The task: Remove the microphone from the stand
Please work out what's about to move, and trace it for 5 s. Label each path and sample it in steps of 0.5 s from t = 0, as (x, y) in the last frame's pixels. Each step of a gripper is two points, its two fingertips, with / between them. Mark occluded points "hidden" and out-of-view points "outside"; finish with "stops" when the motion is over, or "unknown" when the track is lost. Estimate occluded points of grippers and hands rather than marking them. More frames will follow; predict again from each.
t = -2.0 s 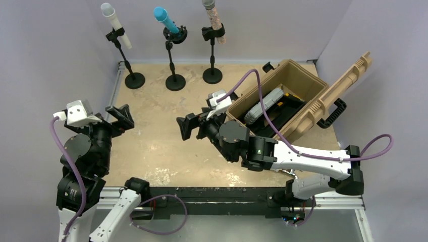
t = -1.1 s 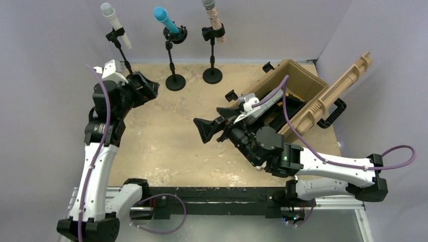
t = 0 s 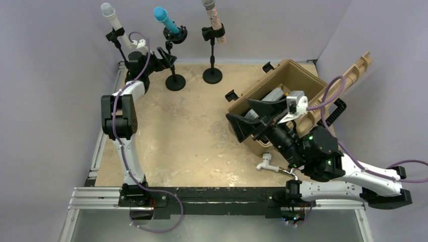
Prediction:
blue microphone: (167, 21) (159, 22) (150, 23) (150, 33) (162, 59) (168, 75) (168, 77) (168, 78) (168, 78) (167, 76) (164, 71)
black stand with ring mount: (174, 59) (174, 63) (174, 67) (175, 77) (178, 95) (178, 106) stops
robot's left gripper: (163, 60)/(176, 57) (169, 57)/(177, 56) (174, 58)/(176, 58) (177, 75)/(179, 75) (178, 94)/(180, 94) (176, 107)/(179, 108) (164, 108)/(179, 110) (146, 101)/(167, 102) (151, 83)/(175, 87) (161, 72)/(179, 75) (161, 67)/(174, 70)
robot's right gripper: (225, 114)/(245, 100) (216, 117)/(236, 102) (214, 118)/(234, 103) (208, 121)/(228, 105) (206, 123)/(225, 107) (202, 127)/(221, 109) (197, 129)/(215, 112) (196, 126)/(215, 109) (199, 124)/(218, 107) (203, 122)/(221, 106) (203, 121)/(222, 105)

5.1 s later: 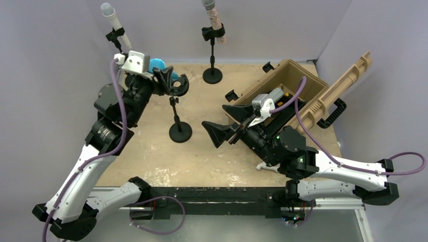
blue microphone: (163, 70) (141, 73) (175, 103) (207, 133) (205, 135) (179, 125) (140, 126) (138, 125) (136, 122) stops
robot's left gripper: (157, 62)/(171, 65) (115, 57)/(130, 63) (184, 91)/(194, 96) (212, 127)/(221, 130) (209, 131)/(218, 134) (169, 105)/(178, 108) (123, 121)/(132, 114) (126, 128)/(126, 119) (125, 125)/(125, 116) (124, 131)/(125, 117) (125, 127)/(127, 110)
robot's right gripper: (203, 121)/(222, 105) (203, 120)/(222, 105) (220, 119)/(236, 103) (223, 120)/(238, 103) (223, 121)/(237, 104) (220, 121)/(235, 104) (218, 123)/(233, 105) (217, 123)/(232, 105) (210, 124)/(226, 106) (217, 122)/(232, 104) (215, 122)/(231, 104)

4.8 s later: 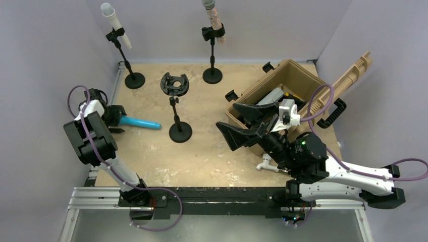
black stand with ring mount: (177, 108) (177, 108) (177, 108) (177, 108) (177, 108) (177, 108) (177, 108) (178, 113) (178, 116) stops
robot's left gripper: (124, 131)/(126, 116) (125, 108)/(132, 88) (151, 108)/(159, 98) (166, 101)/(171, 98) (169, 101)/(172, 98) (171, 100)/(174, 98) (170, 100)/(173, 99) (171, 111)/(175, 109) (172, 115)/(175, 113) (164, 126)/(177, 122) (166, 125)/(181, 123)
robot's right gripper: (217, 122)/(232, 104) (207, 123)/(224, 106) (208, 123)/(225, 106) (207, 123)/(224, 106) (208, 123)/(224, 106) (208, 123)/(224, 106) stops

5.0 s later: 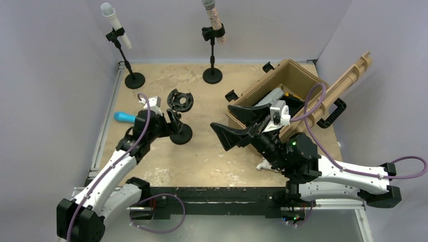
black stand with ring mount: (180, 117) (179, 116) (177, 110) (174, 89) (174, 74) (176, 67) stops
robot's left gripper: (166, 126)/(181, 123) (172, 123)/(183, 122) (175, 116)/(179, 116) (169, 91)/(173, 90) (173, 71)/(177, 71) (175, 66)/(179, 66) (168, 70)/(181, 69) (178, 58)/(189, 57) (194, 36)/(201, 38) (206, 34)/(211, 36) (204, 34)/(210, 36)
robot's right gripper: (211, 123)/(227, 106) (212, 124)/(228, 107) (215, 123)/(231, 107) (219, 123)/(234, 106) (227, 119)/(243, 103) stops

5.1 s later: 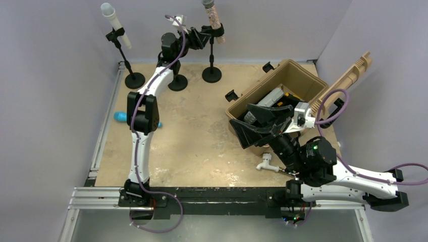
glittery microphone with grey head: (214, 19) (217, 21) (212, 26) (206, 42) (198, 74) (190, 84) (187, 88) stops
black stand with clip holder: (212, 53) (213, 55) (211, 60) (206, 78) (199, 108) (195, 116) (193, 120) stops
robot's left gripper: (203, 33)/(211, 35) (208, 34)/(211, 36) (203, 42)/(207, 43) (196, 59)/(200, 60) (188, 91)/(193, 93) (179, 106)/(184, 108) (174, 112)/(185, 117) (159, 118)/(175, 124) (156, 113)/(174, 120) (166, 104)/(184, 115) (178, 100)/(190, 115)
robot's right gripper: (229, 119)/(245, 104) (229, 119)/(244, 104) (227, 120)/(243, 105) (222, 120)/(238, 105) (207, 116)/(227, 100) (177, 115)/(199, 99) (172, 107)/(196, 95) (180, 93)/(203, 83) (177, 91)/(195, 81) (180, 89)/(188, 83) (182, 88)/(190, 83)

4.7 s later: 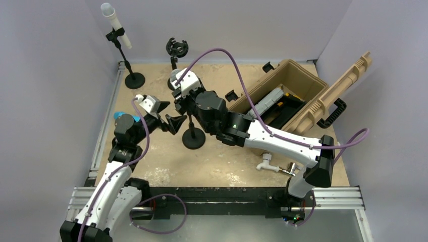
glittery microphone with grey head: (185, 89) (185, 88) (185, 87) (185, 86) (190, 73) (204, 65) (200, 75) (188, 86) (177, 93) (163, 86) (112, 98)
robot's left gripper: (170, 102)/(186, 115) (176, 96)/(188, 112) (177, 94)/(189, 111) (183, 102)/(186, 108) (182, 101)/(187, 110) (179, 98)/(188, 111) (171, 92)/(185, 110) (179, 95)/(186, 113) (187, 104)/(189, 111) (169, 94)/(176, 99) (119, 113)/(127, 107)
robot's right gripper: (181, 89)/(189, 83) (181, 89)/(189, 83) (181, 89)/(189, 83) (181, 87)/(189, 81) (179, 75)/(188, 69) (200, 54)/(211, 49) (192, 74)/(201, 67) (175, 89)/(182, 81) (169, 95)/(175, 87) (176, 86)/(194, 71) (196, 81)/(215, 66)

